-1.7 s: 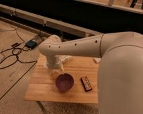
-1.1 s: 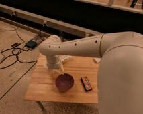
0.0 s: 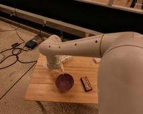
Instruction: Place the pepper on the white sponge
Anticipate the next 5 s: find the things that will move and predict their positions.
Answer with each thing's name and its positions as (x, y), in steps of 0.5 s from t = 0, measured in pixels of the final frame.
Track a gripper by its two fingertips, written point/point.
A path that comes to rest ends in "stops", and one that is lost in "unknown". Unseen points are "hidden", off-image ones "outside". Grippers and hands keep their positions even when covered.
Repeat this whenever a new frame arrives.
robot's right gripper: (50, 76)/(64, 74) (50, 76)/(64, 74) (50, 76)/(64, 74) (51, 73)/(64, 71) (51, 63)/(63, 63) (51, 58)/(63, 58) (50, 57)/(61, 57) (52, 58)/(62, 58) (51, 59)/(61, 59) (50, 57)/(60, 57) (50, 58)/(60, 57)

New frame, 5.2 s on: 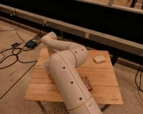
orange pepper: hidden hidden hidden hidden (55, 59) (55, 56) (59, 52) (65, 50) (75, 50) (81, 51) (86, 53)
robot's right gripper: (50, 58)/(60, 58) (51, 60)/(61, 60) (53, 61)/(62, 62) (55, 61)/(59, 61) (56, 61)/(57, 61) (57, 57)/(57, 57) (61, 52)/(62, 52) (68, 51)/(69, 51) (77, 50)/(78, 50) (84, 50)/(84, 50) (90, 52)/(91, 53)

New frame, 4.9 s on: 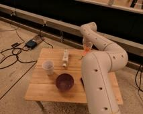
orange pepper: (86, 53) (90, 55) (93, 56) (94, 56) (96, 57) (98, 58) (97, 58) stops
robot's right gripper: (89, 52)/(89, 52) (94, 54)/(95, 55) (95, 55)/(96, 55) (96, 55)/(97, 55) (99, 56)/(100, 56) (101, 57)/(102, 58) (100, 58)/(101, 58) (97, 56)/(104, 59) (95, 54)/(106, 59) (95, 54)/(107, 59) (95, 53)/(107, 58)

